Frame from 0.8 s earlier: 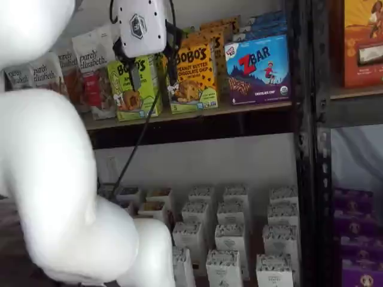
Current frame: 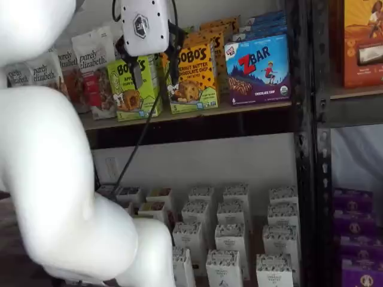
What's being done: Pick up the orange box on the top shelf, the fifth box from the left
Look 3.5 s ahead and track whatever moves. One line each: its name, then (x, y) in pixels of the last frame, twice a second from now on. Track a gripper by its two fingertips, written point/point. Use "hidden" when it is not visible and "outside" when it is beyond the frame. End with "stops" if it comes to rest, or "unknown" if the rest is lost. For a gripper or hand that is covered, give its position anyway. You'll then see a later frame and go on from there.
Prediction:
gripper: (142, 85)/(176, 82) (144, 82)/(177, 77) (146, 74)/(177, 68) (149, 66)/(180, 60) (153, 62)/(183, 54) (156, 56)/(185, 49) (161, 52)/(189, 44) (166, 45)/(194, 36)

